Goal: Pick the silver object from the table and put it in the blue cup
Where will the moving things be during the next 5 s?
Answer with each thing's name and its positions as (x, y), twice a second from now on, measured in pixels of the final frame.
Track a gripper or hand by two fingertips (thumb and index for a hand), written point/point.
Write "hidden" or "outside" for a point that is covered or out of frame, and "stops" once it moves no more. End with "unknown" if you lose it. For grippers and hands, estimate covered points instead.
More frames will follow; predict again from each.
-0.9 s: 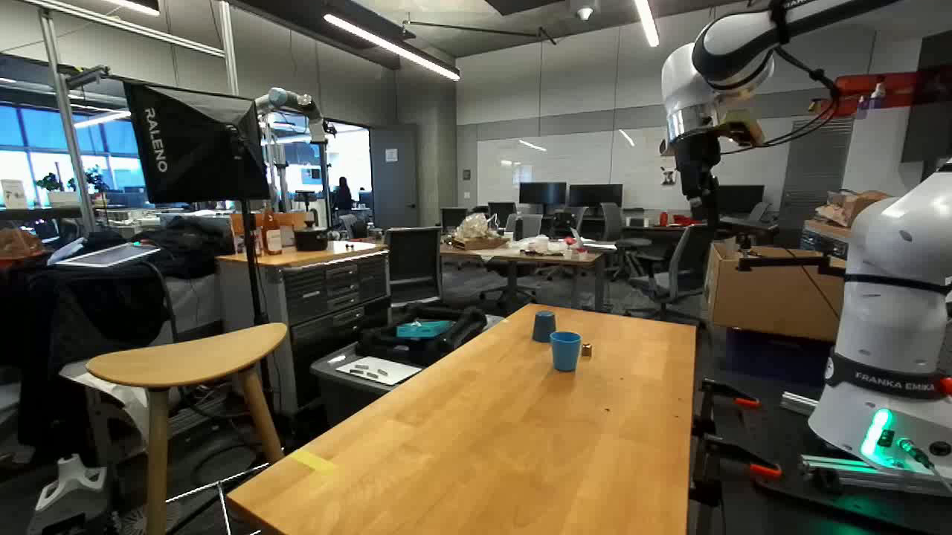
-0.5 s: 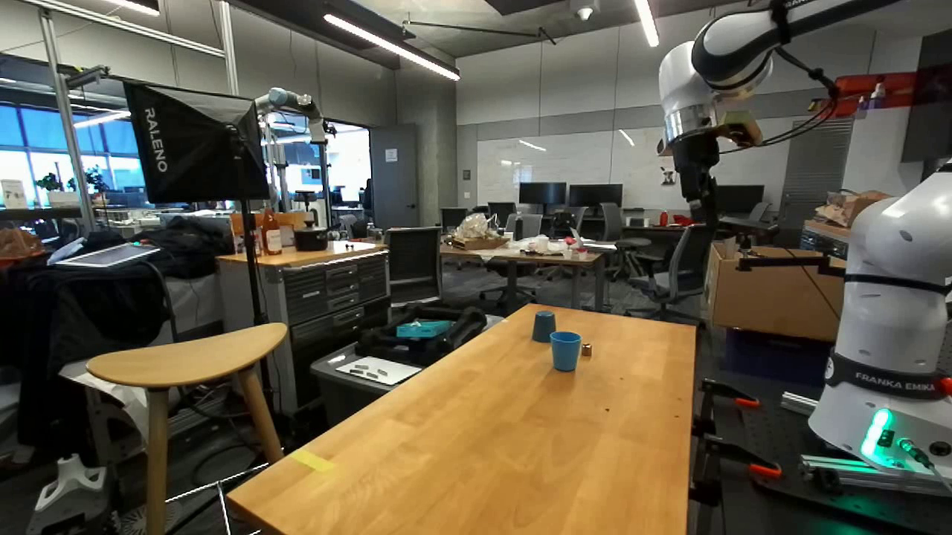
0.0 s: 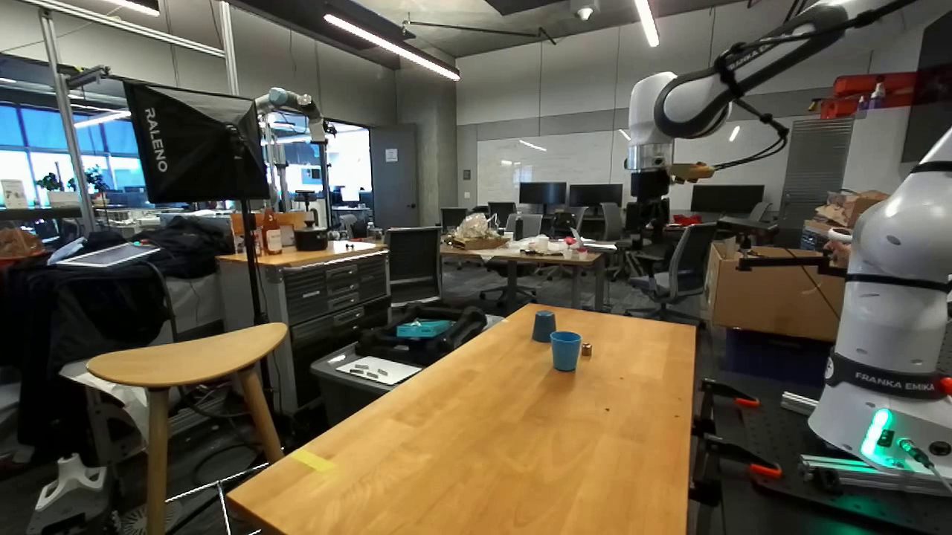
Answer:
small silver object: (586, 349) (586, 349) (586, 349) (586, 349) (586, 349) (586, 349) (586, 349) (586, 349) (586, 349) (576, 326) (579, 314)
human hand: (836, 233)/(826, 242) (829, 242)/(820, 251) (801, 267)/(791, 276) (785, 264)/(775, 274) (775, 269)/(765, 279) (770, 272)/(760, 282) (775, 269)/(765, 280) (784, 265)/(774, 276) (793, 260)/(782, 272) (810, 228)/(800, 238) (806, 235)/(796, 245)
gripper: (656, 244)/(639, 250) (643, 271)/(619, 280) (640, 295)/(613, 304) (623, 315)/(594, 322) (609, 327)/(580, 333) (608, 335)/(578, 340) (605, 342)/(575, 347) (593, 353)/(575, 356) (588, 351)/(578, 353) (582, 329)/(571, 331) (585, 316)/(575, 318)

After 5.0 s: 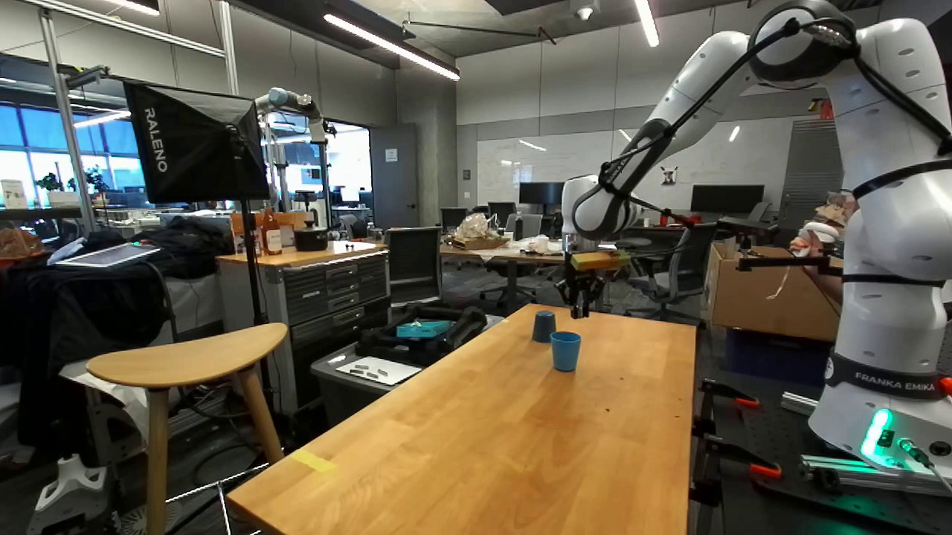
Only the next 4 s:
human hand: (806, 235)/(796, 245) (792, 240)/(781, 249) (778, 245)/(766, 253) (769, 247)/(756, 256) (772, 241)/(759, 253) (782, 230)/(767, 243) (799, 215)/(785, 222) (816, 199)/(803, 201) (831, 186)/(820, 183)
gripper: (585, 316)/(575, 318) (582, 324)/(572, 326) (579, 330)/(569, 332) (572, 334)/(562, 336) (576, 335)/(558, 339) (565, 335)/(563, 336) (560, 315)/(558, 315) (574, 278)/(561, 281) (593, 250)/(569, 254)

